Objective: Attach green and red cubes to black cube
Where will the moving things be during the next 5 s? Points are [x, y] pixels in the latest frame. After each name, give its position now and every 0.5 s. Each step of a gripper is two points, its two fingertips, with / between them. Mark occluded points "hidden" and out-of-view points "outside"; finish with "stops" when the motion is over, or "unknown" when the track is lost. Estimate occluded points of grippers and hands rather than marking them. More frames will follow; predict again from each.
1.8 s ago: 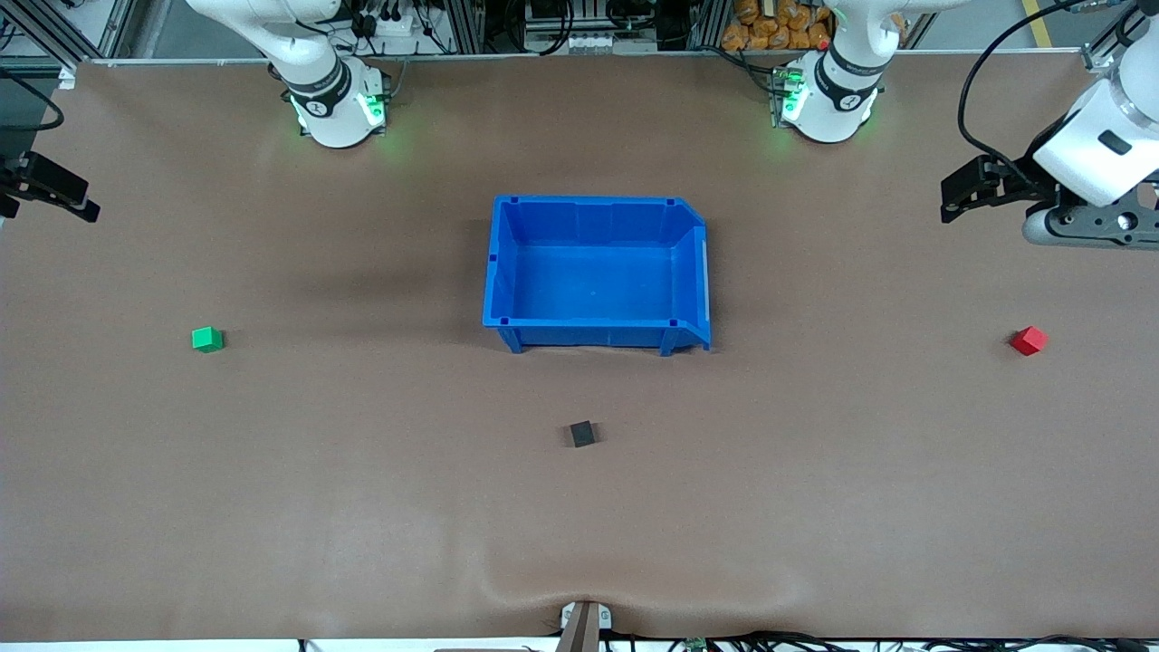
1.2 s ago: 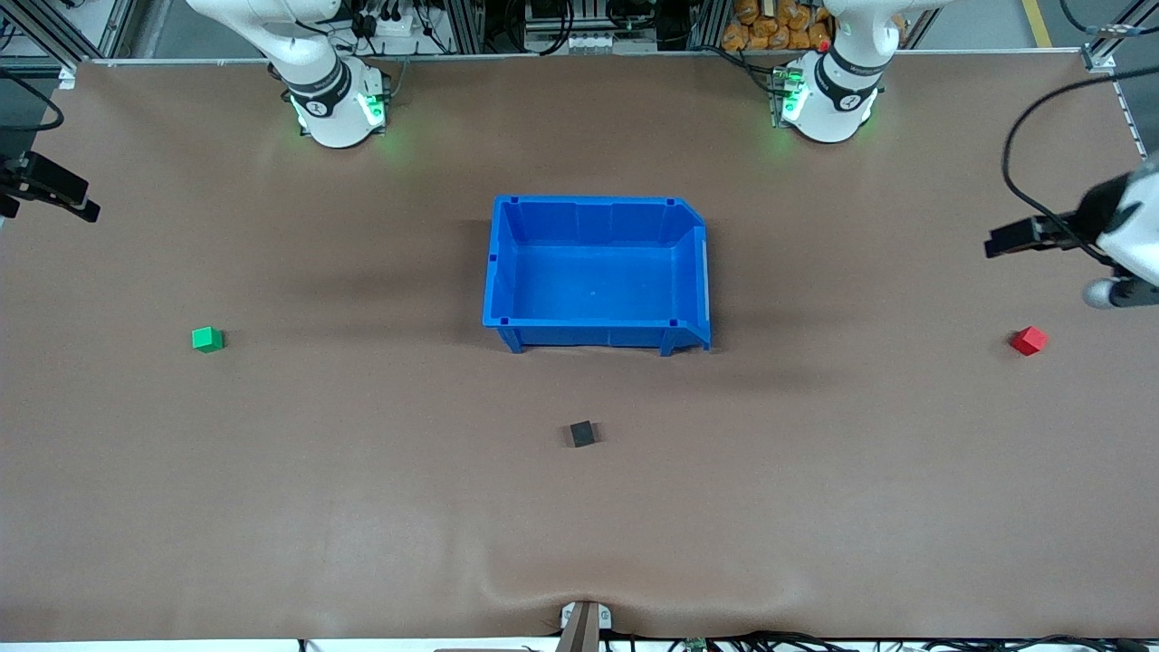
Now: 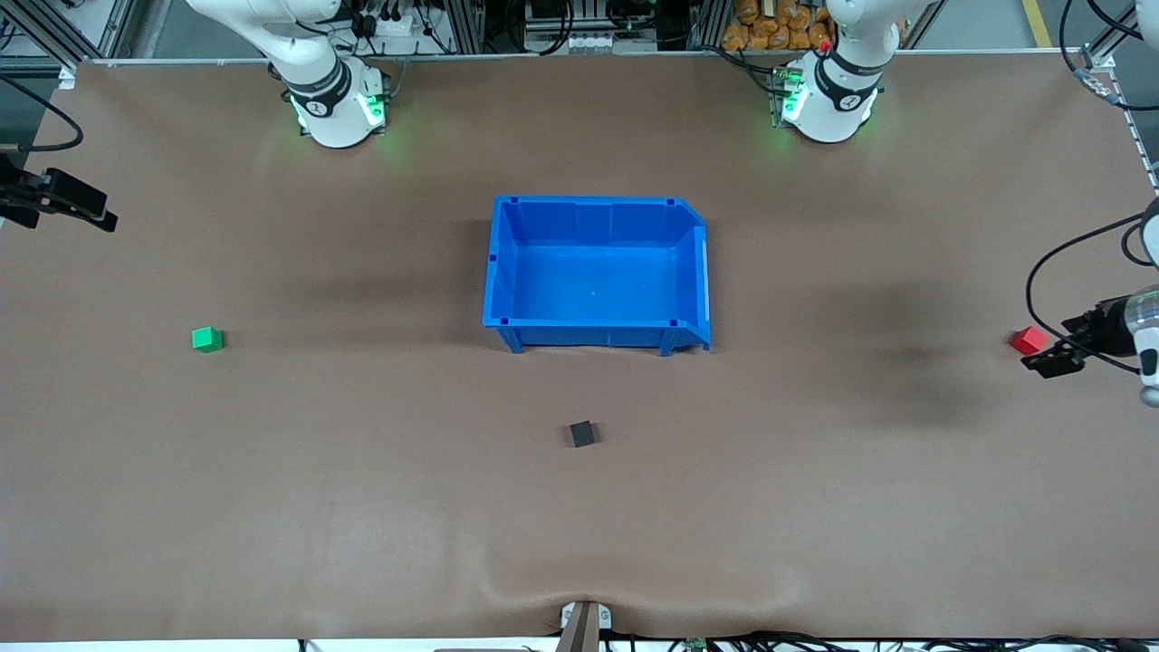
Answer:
red cube: [1029, 340] [1029, 340] [1029, 340] [1029, 340] [1028, 341] [1027, 342] [1029, 345] [1034, 352] [1040, 359] [1044, 373] [1029, 392]
robot's left gripper: [1033, 364]/[1072, 330] [1048, 373]/[1077, 337] [1041, 369]/[1065, 333] [1035, 366]/[1059, 332] [1022, 366]/[1046, 332] [1026, 361]/[1044, 334] [1026, 355]/[1036, 341] [1031, 357]/[1040, 342] [1046, 371]/[1052, 354] [1050, 387]/[1053, 367] [1033, 407]/[1033, 386]
robot's right gripper: [41, 222]/[113, 225] [54, 232]/[124, 234] [61, 246]/[130, 249] [72, 262]/[138, 266] [80, 273]/[143, 278] [88, 289]/[148, 294] [92, 302]/[150, 305] [106, 317]/[162, 319] [115, 328]/[169, 327] [116, 339]/[169, 335] [130, 345]/[181, 339]

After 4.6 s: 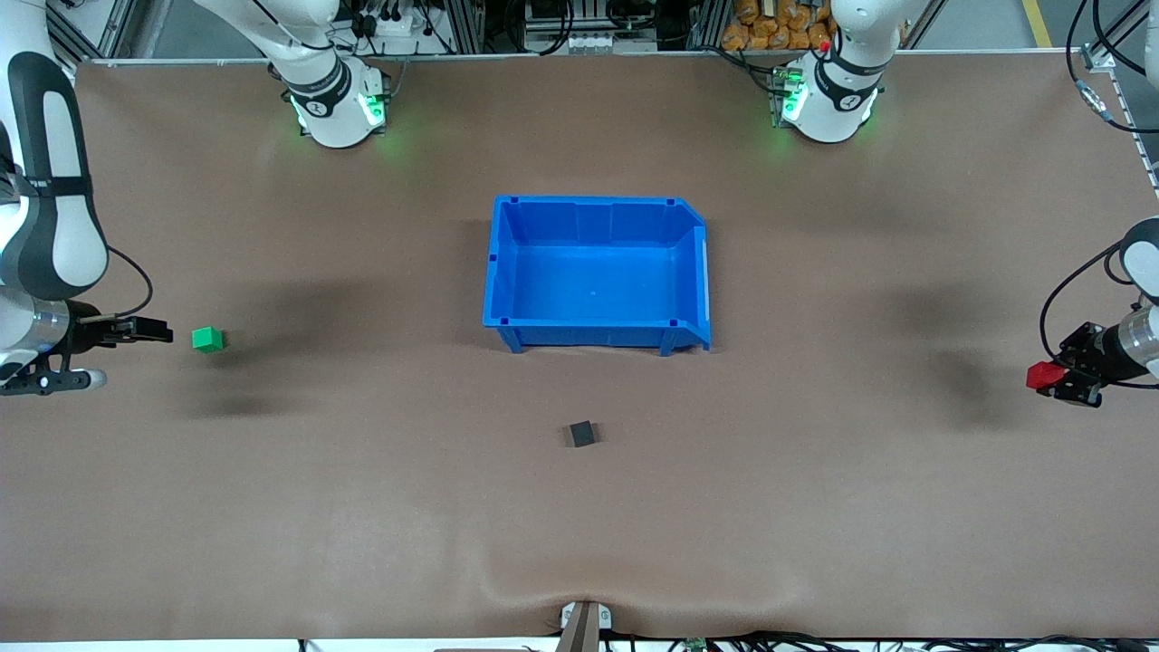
red cube: [1045, 377] [1025, 397] [1005, 416] [977, 431] [945, 441] [904, 443] [828, 442] [776, 443] [729, 442] [683, 440] [644, 435]
green cube: [206, 339] [206, 339] [206, 339] [206, 339] [206, 339] [206, 339] [206, 339] [206, 339] [217, 341] [233, 344] [253, 348]
robot's left gripper: [1048, 390]/[1050, 370] [1029, 411]/[1028, 390] [1018, 426]/[1015, 404] [980, 443]/[976, 420] [950, 452]/[943, 429] [911, 454]/[904, 431] [830, 452]/[825, 429] [781, 454]/[776, 431] [726, 448]/[723, 425] [671, 445]/[669, 424] [650, 442]/[648, 421]
robot's right gripper: [116, 341]/[168, 336] [135, 347]/[185, 340] [152, 350]/[200, 342] [161, 356]/[208, 343] [172, 353]/[213, 341] [185, 346]/[222, 335] [198, 344]/[217, 338] [199, 342]/[217, 338] [205, 341]/[224, 341] [216, 342]/[234, 347] [247, 343]/[262, 353]

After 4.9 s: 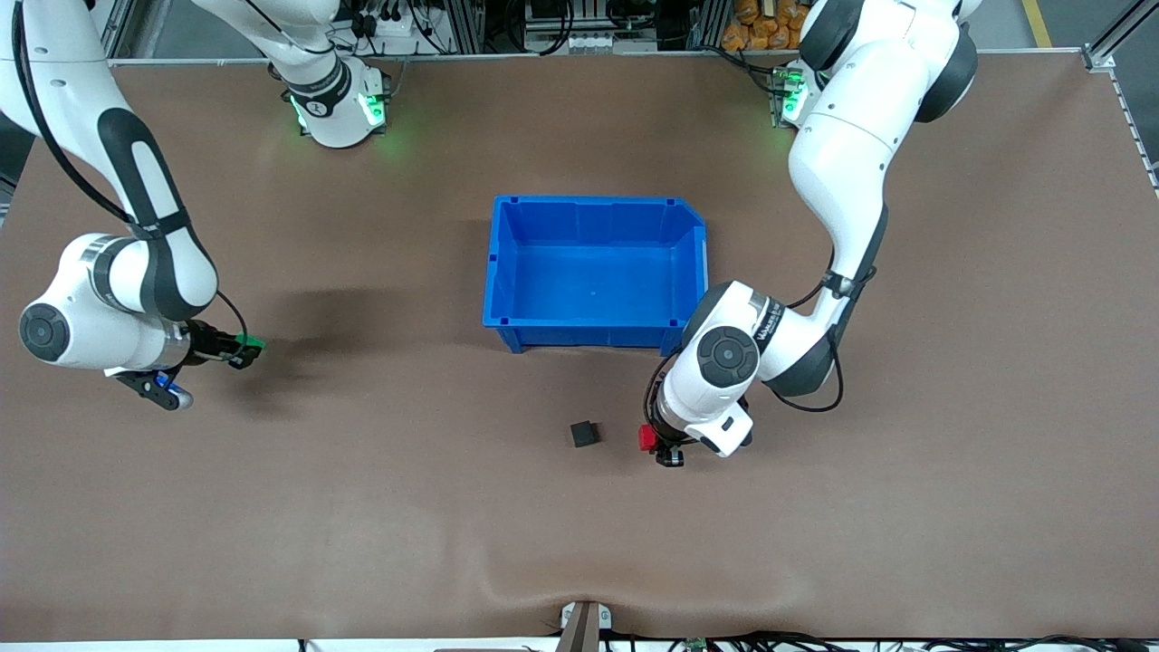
red cube: [648, 438] [630, 426] [614, 424] [609, 426] stops
green cube: [246, 346] [277, 353] [317, 355] [345, 366] [373, 376] [396, 388] [417, 401] [438, 413] [465, 422] [486, 429] [512, 431]
robot's left gripper: [654, 444]/[652, 423] [634, 432]/[633, 411] [618, 429]/[616, 409] [609, 429]/[608, 409] [607, 435]/[606, 416] [604, 443]/[603, 417] [605, 456]/[606, 409] [627, 454]/[629, 401] [728, 471]/[733, 412] [822, 446]/[837, 389] [903, 432]/[925, 380]
robot's right gripper: [241, 342]/[257, 351] [271, 346]/[286, 358] [314, 348]/[327, 363] [353, 355]/[363, 372] [375, 366]/[382, 385] [399, 380]/[404, 400] [415, 391]/[419, 412] [440, 404]/[441, 425] [466, 413]/[466, 434] [488, 419]/[487, 440] [516, 421]/[514, 441]

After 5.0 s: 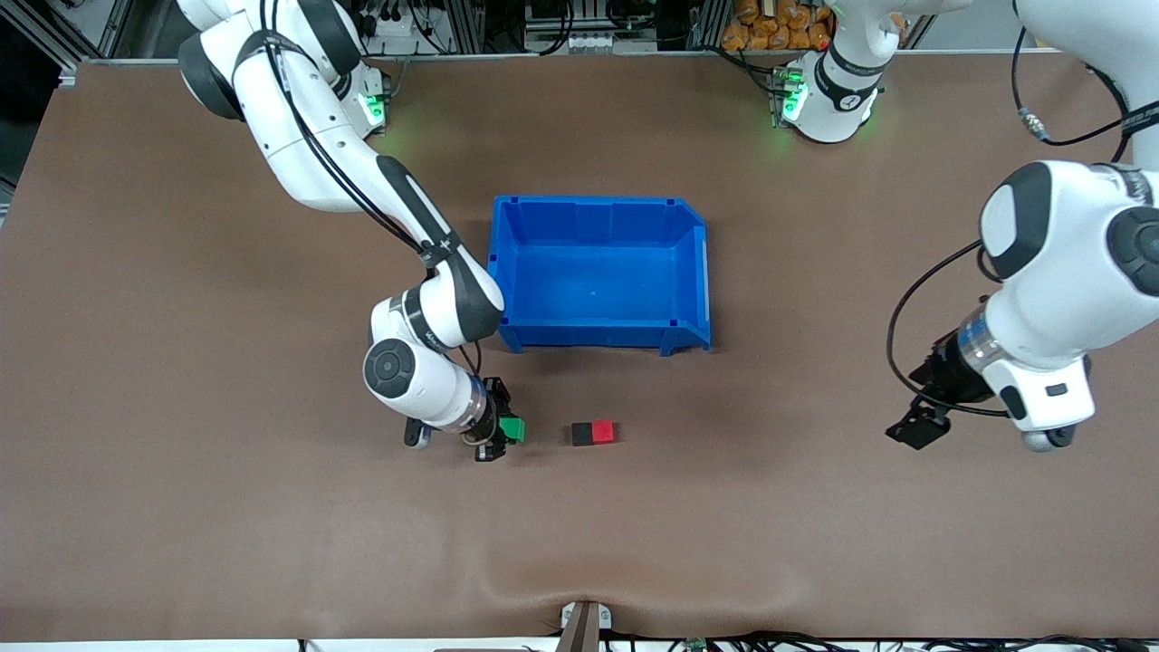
green cube: [511, 431] [529, 432] [542, 432] [550, 431] [555, 430] stops
robot's left gripper: [900, 433]/[921, 380] [936, 394]/[971, 347] [979, 334]/[1032, 298] [1003, 277]/[1074, 262] [1038, 230]/[1119, 232] [1012, 222]/[1093, 228] [1028, 222]/[1110, 226] [1015, 222]/[1099, 228] [1011, 223]/[1095, 230] [1010, 225]/[1093, 231] [999, 226]/[1082, 231]
robot's right gripper: [514, 420]/[512, 441] [534, 423]/[531, 443] [544, 423]/[541, 443] [553, 423]/[551, 443] [559, 421]/[556, 442] [562, 419]/[560, 439] [563, 417]/[560, 440] [559, 407]/[552, 455] [544, 418]/[534, 467] [530, 428]/[518, 479] [513, 438]/[499, 490]

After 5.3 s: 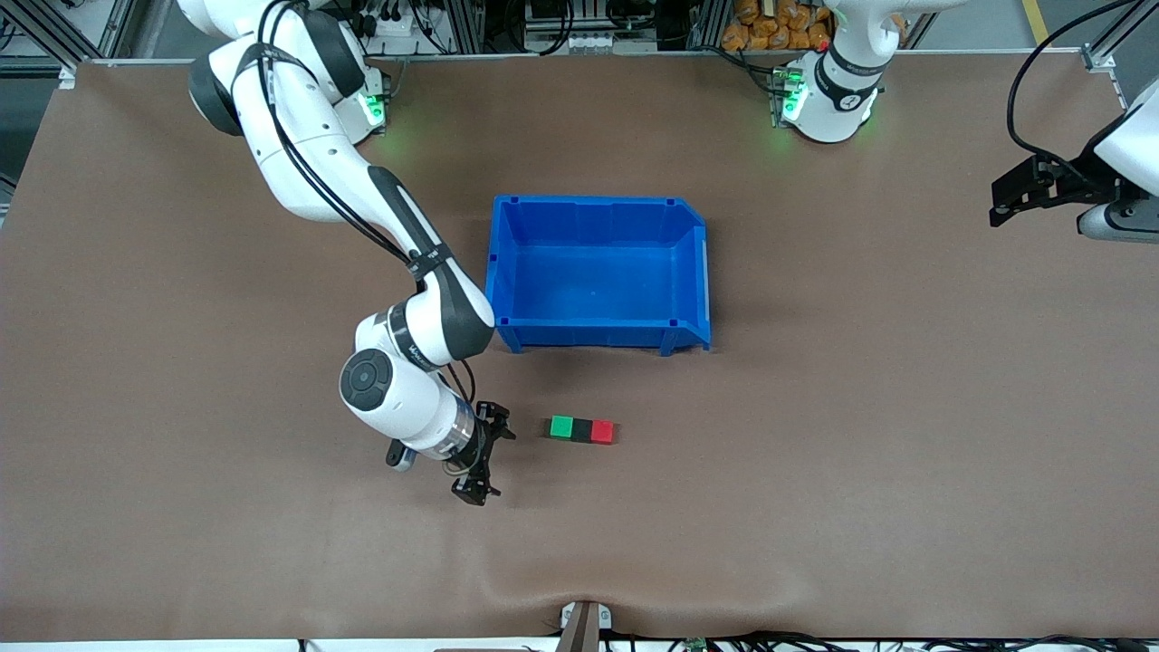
robot's right gripper: [511, 440]/[496, 492] [483, 438]/[479, 492] [416, 436]/[421, 493] [341, 417]/[358, 471] [283, 395]/[310, 445] [216, 362]/[258, 397] [130, 309]/[191, 327] [60, 258]/[135, 267] [53, 231]/[132, 238] [67, 232]/[143, 238] [76, 227]/[150, 233]

